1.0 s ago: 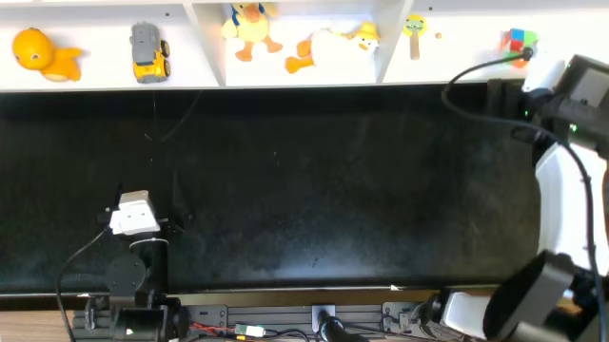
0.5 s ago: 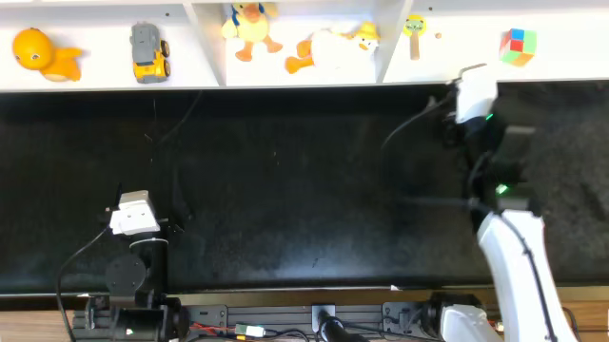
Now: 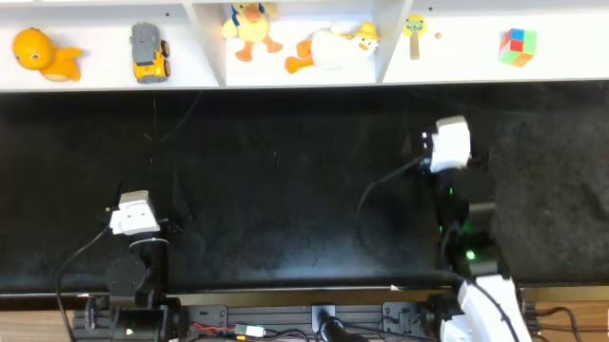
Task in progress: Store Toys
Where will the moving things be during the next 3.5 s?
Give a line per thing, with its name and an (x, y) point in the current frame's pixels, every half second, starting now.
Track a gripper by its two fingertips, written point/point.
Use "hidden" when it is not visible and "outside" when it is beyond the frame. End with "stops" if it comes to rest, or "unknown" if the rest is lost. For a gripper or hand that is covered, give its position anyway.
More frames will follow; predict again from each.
robot's right gripper: (408, 133)/(461, 124) (418, 158)/(470, 159) (414, 175)/(465, 175) (424, 172)/(471, 174) (419, 172)/(471, 169) stops

